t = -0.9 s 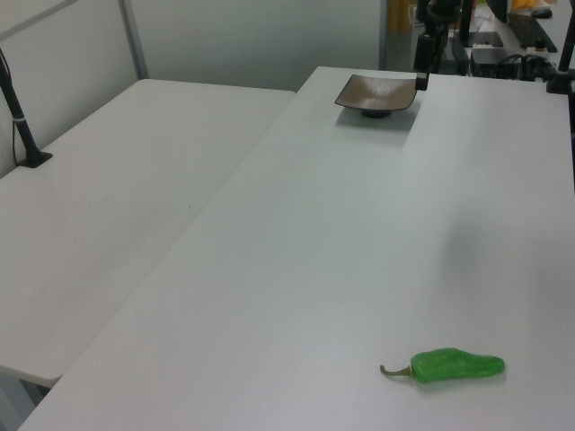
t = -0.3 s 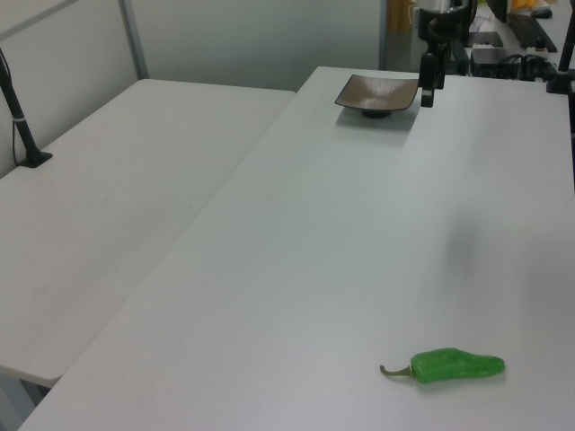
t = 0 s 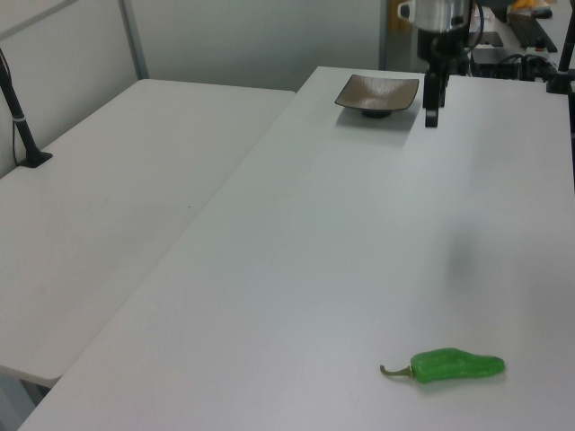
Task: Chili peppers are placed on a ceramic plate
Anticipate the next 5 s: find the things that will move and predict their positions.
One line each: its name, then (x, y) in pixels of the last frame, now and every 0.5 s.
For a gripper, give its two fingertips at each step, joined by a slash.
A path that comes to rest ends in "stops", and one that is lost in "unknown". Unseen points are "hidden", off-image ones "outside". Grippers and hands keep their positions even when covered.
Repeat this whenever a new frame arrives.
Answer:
green chili pepper: (452, 365) (452, 365) (452, 365) (452, 365) (452, 365) (451, 366) (439, 342) (407, 269) (385, 195) (385, 142) (374, 119)
gripper: (438, 109)/(431, 128) (436, 167)/(439, 187) (451, 239)/(463, 265) (449, 293)/(462, 323) (452, 338)/(467, 372) (447, 360)/(456, 383) (441, 359)/(446, 372) (405, 268)/(408, 278) (384, 194)/(385, 203) (384, 140)/(384, 148) (376, 121)/(375, 128)

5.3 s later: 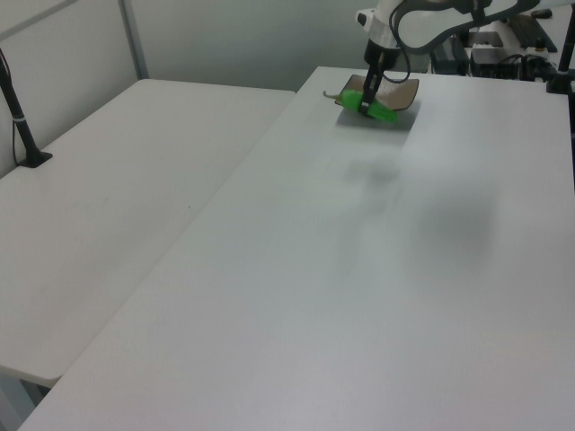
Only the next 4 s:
green chili pepper: (366, 106) (365, 82) (371, 82) (374, 98) (374, 92) (374, 100) stops
gripper: (366, 105)/(364, 113) (366, 79)/(362, 87) (373, 76)/(368, 83) (381, 69)/(368, 86) (379, 74)/(364, 90) (398, 82)/(386, 93) (409, 75)/(392, 84) (427, 64)/(414, 75) (434, 77)/(418, 93)

